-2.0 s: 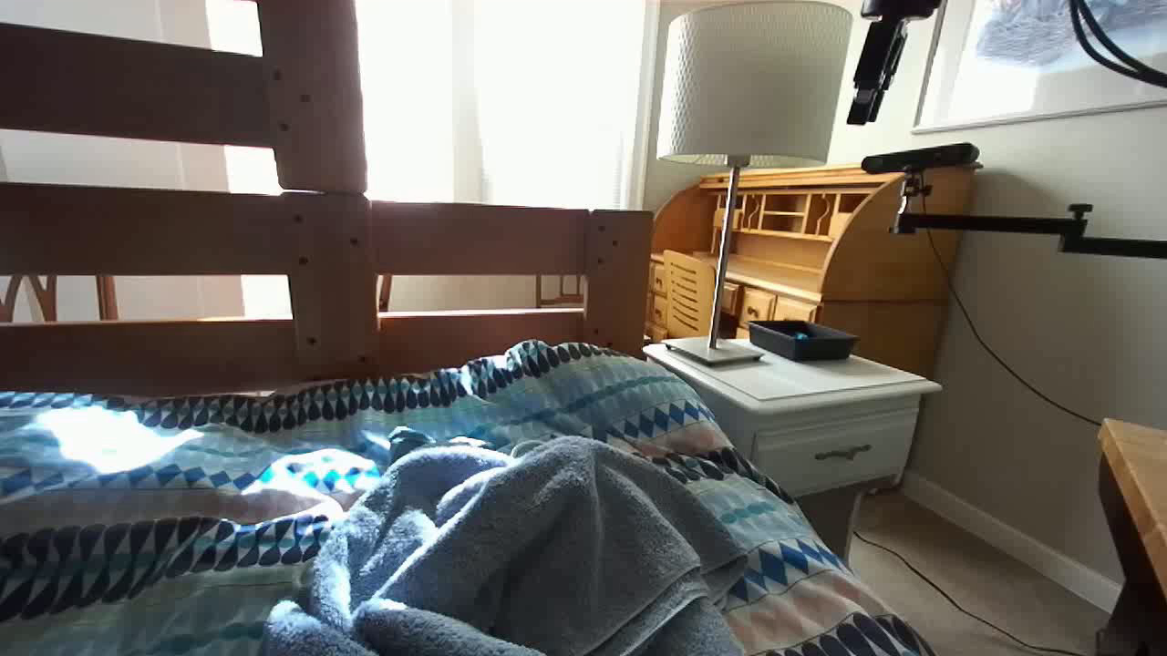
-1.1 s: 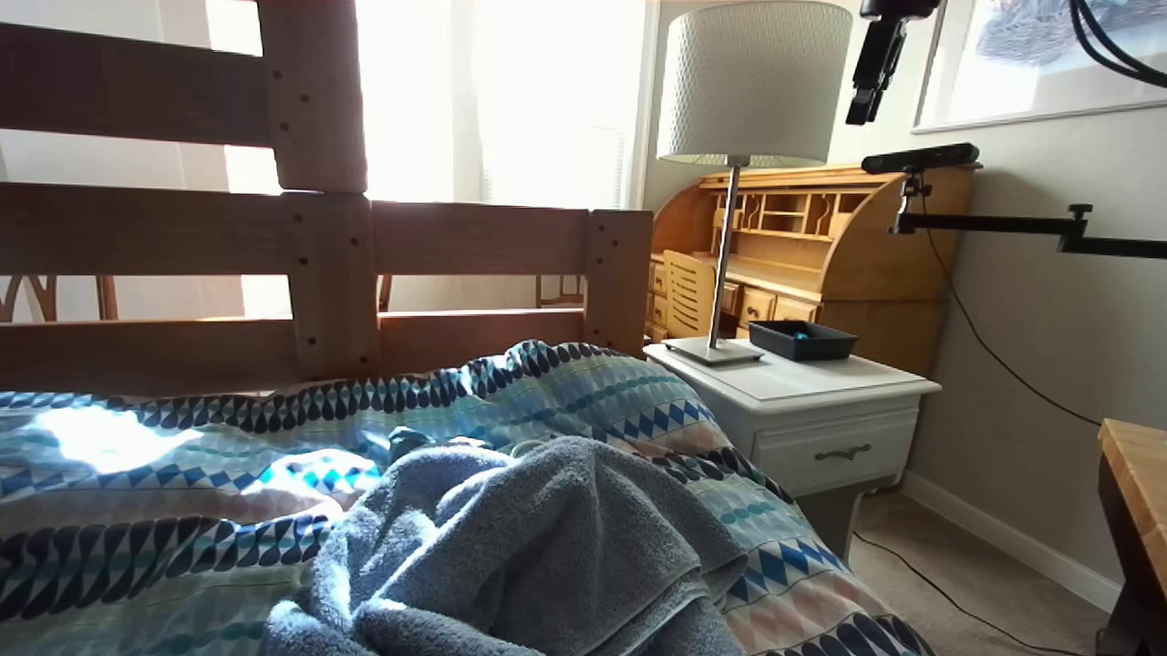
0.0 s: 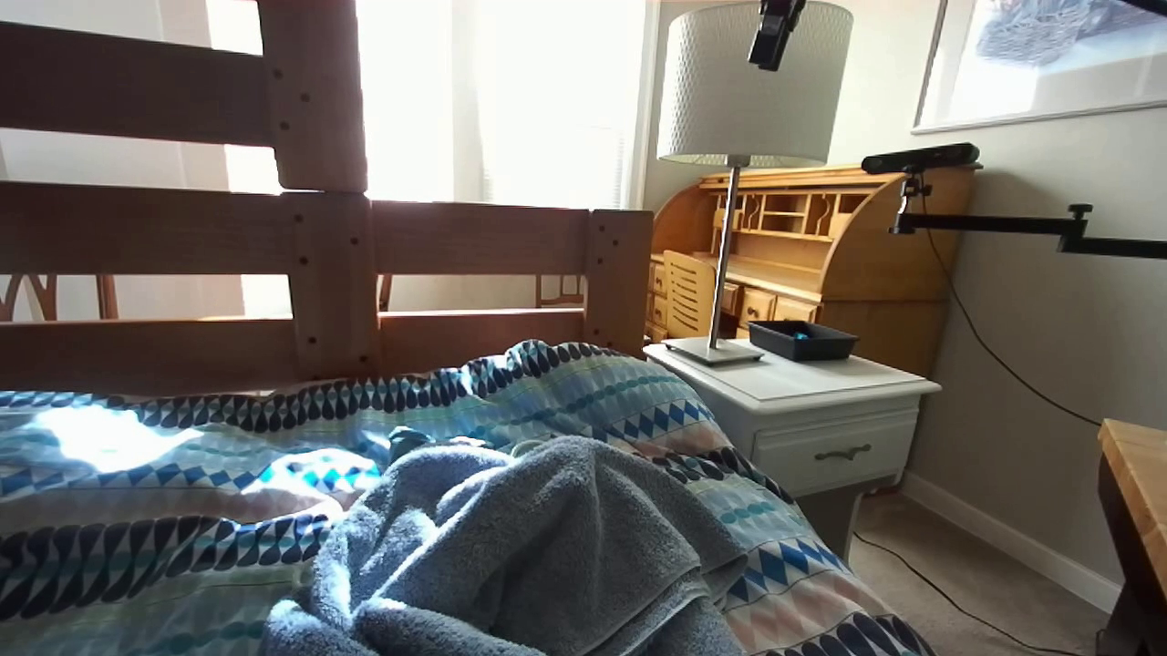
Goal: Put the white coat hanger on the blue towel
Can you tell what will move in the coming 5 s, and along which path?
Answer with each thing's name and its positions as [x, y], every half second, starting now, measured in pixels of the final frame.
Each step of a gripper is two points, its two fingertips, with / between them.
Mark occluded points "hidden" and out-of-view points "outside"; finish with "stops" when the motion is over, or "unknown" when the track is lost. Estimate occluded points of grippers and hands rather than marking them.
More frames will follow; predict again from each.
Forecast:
gripper: [766, 69]/[757, 65] [708, 73]/[700, 55] [703, 75]/[694, 57] [664, 141]/[648, 133] [661, 226]/[647, 228] [665, 300]/[654, 312] [661, 343]/[656, 364] [660, 344]/[654, 366] [640, 368]/[632, 391] [607, 368]/[592, 391] [592, 369]/[574, 392]

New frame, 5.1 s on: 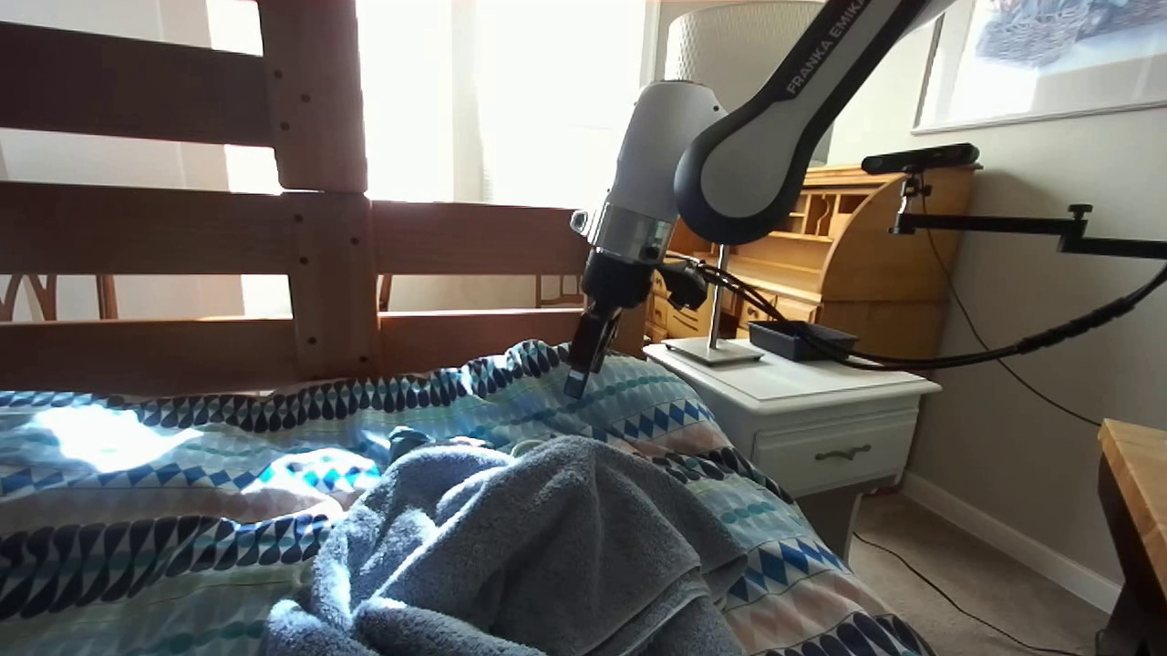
white coat hanger: [470, 485] [470, 485] [470, 485] [470, 485] [470, 485] [470, 485] [470, 485] [470, 485] [469, 482] [460, 463] [450, 444]
gripper: [591, 371]/[574, 395] [589, 376]/[571, 401] [595, 379]/[577, 404] [590, 390]/[572, 417] [576, 403]/[558, 431] [563, 412]/[545, 441] [551, 420]/[537, 445] [548, 430]/[537, 450] [544, 447]/[541, 453] [536, 441]/[534, 445] [507, 374]/[504, 378]

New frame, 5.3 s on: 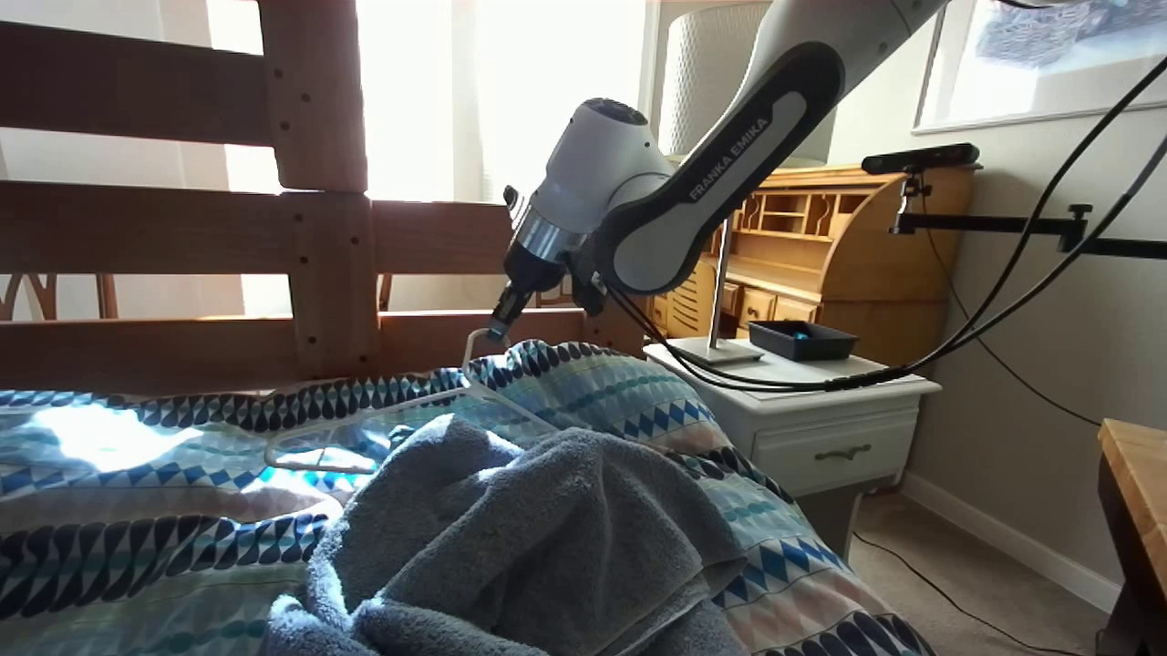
white coat hanger: [445, 434] [437, 377] [429, 375] [426, 340] [423, 305] [420, 313] [467, 359] [508, 396] [551, 440] [596, 491] [638, 547]
gripper: [496, 336]/[494, 340] [483, 276]/[479, 281] [477, 276]/[474, 280] [482, 233]/[478, 237] [488, 208]/[484, 211] [491, 231]/[487, 233] [518, 274]/[514, 276] [539, 317]/[537, 319] [549, 348]/[548, 351] [563, 381]/[564, 384] [569, 406]/[573, 410]

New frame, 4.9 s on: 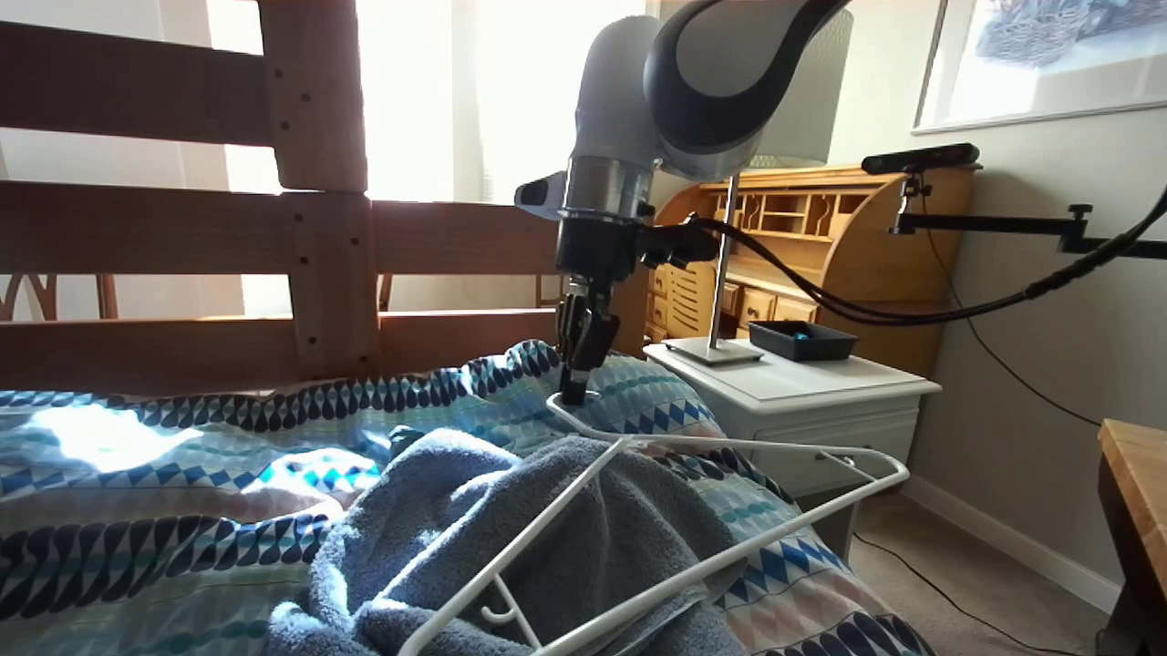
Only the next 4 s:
white coat hanger: [631, 536] [651, 578] [662, 612] stops
gripper: [570, 401]/[573, 404] [553, 421]/[556, 425] [546, 458]/[550, 464] [537, 454]/[555, 478] [559, 424]/[598, 466] [593, 362]/[622, 389] [631, 342]/[649, 353] stops

